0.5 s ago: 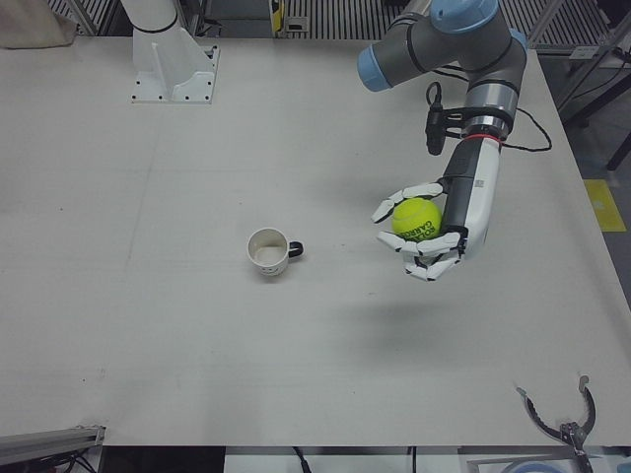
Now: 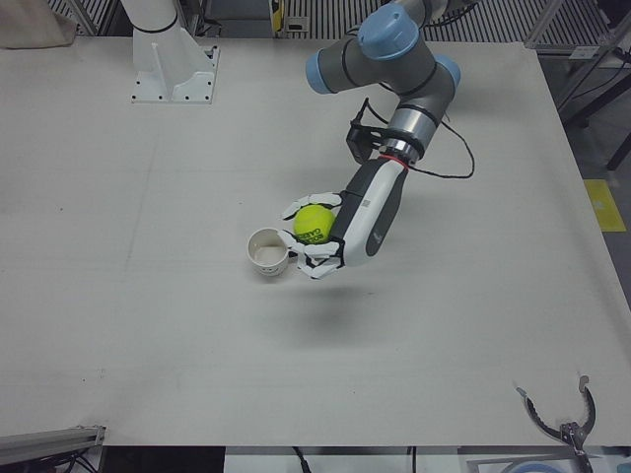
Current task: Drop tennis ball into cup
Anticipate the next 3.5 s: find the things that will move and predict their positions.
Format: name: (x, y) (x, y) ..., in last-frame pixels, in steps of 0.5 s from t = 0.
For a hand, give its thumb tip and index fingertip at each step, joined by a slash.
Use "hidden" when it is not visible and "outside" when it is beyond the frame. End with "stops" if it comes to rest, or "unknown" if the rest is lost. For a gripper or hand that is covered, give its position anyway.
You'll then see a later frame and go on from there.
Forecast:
yellow tennis ball: (314, 226) (291, 222) (268, 219) (248, 214) (236, 203) (245, 217) (257, 235) (269, 253)
robot hand: (283, 219)/(279, 233) (263, 213)/(258, 228) (244, 208)/(238, 223) (226, 202)/(218, 217) (214, 192)/(202, 211) (228, 192)/(226, 237) (247, 194)/(257, 268) (265, 197)/(289, 300)

